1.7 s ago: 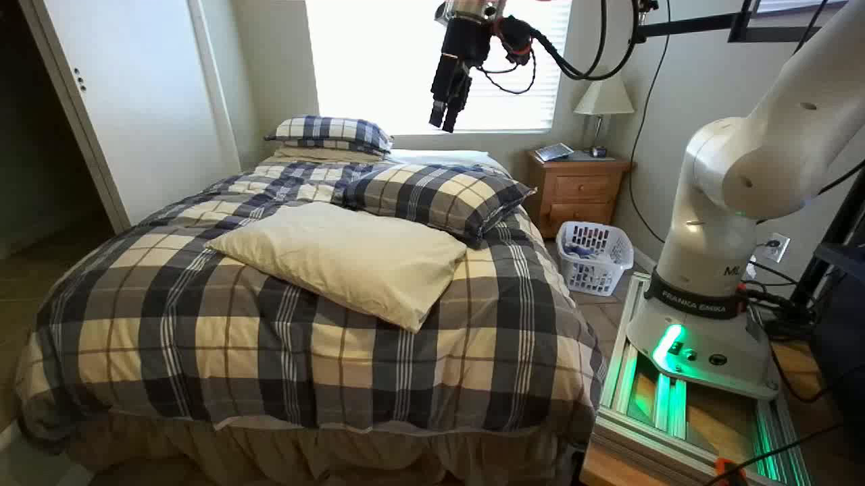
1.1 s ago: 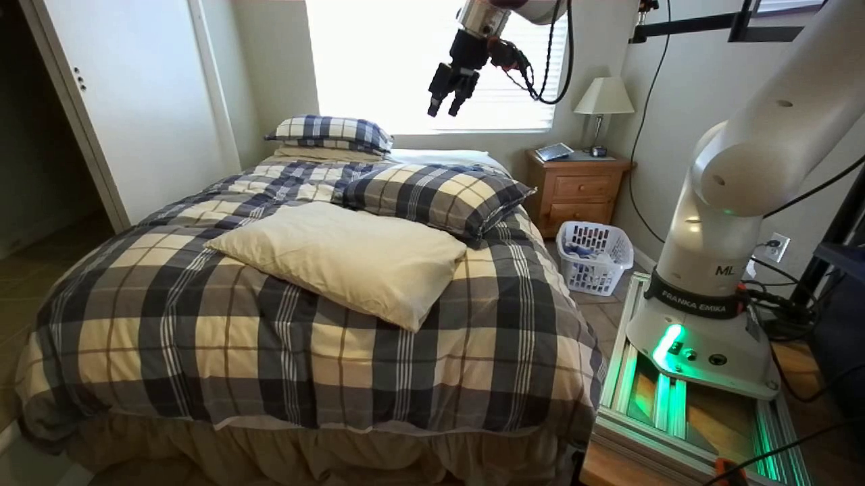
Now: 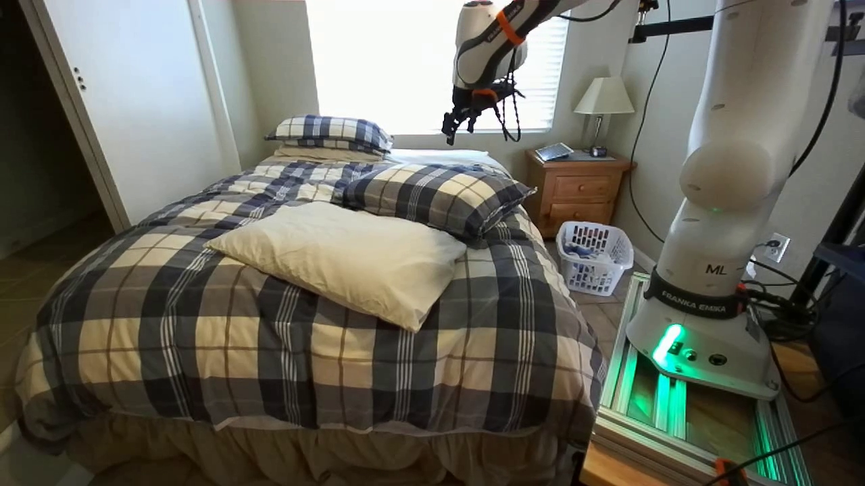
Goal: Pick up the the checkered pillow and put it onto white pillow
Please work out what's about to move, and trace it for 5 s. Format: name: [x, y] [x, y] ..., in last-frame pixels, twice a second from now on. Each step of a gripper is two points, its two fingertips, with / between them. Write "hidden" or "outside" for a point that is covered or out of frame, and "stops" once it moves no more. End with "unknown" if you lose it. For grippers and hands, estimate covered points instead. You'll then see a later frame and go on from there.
checkered pillow: [435, 198] [435, 198] [435, 198] [435, 198] [435, 198] [435, 198] [435, 198] [436, 196] [434, 190] [429, 184] [423, 178]
gripper: [469, 131]/[451, 143] [463, 137]/[445, 148] [465, 144]/[447, 155] [456, 157]/[439, 169] [446, 167]/[430, 180] [447, 185]/[434, 196] [444, 190]/[438, 195] [442, 188]/[441, 188] [445, 170]/[444, 170] [438, 153]/[437, 153] [422, 139]/[421, 139]

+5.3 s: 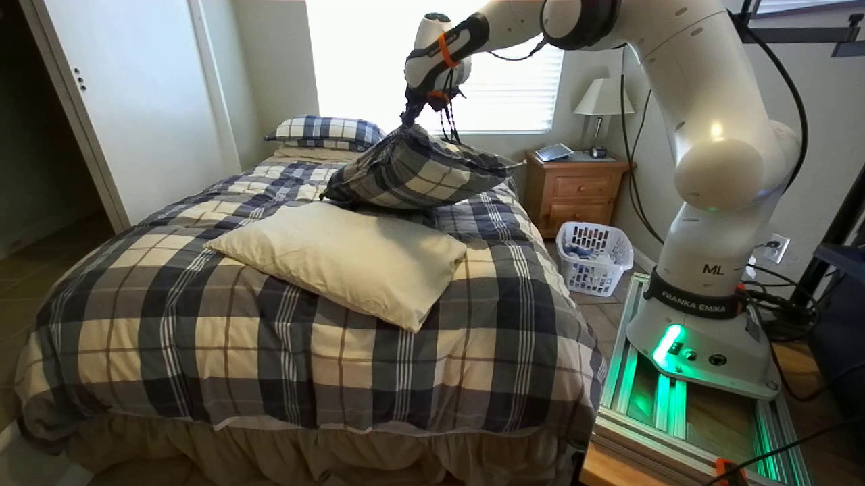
checkered pillow: [418, 173] [406, 177] [401, 191] [401, 207] stops
gripper: [409, 130]/[408, 130] [388, 132]/[387, 133] [376, 145]/[376, 145] [388, 146]/[383, 150] [417, 149]/[401, 151] [416, 166]/[396, 162] [413, 180]/[391, 176] [406, 188]/[391, 184] [396, 182]/[393, 181] [394, 180]/[393, 179] [391, 163]/[390, 163]

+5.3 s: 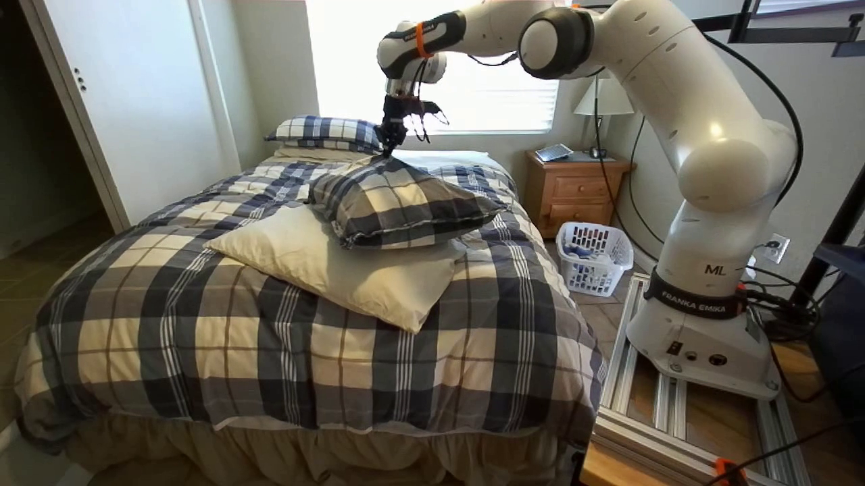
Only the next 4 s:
checkered pillow: [399, 205] [396, 202] [391, 199] [385, 194] [383, 196] [383, 202] [384, 208] [386, 213] [388, 217]
gripper: [389, 156]/[388, 156] [384, 145]/[383, 145] [377, 137]/[376, 138] [371, 132]/[370, 133] [370, 133]/[369, 133] [369, 135]/[369, 136] [374, 140]/[374, 141] [378, 125]/[376, 131] [394, 120]/[384, 127]

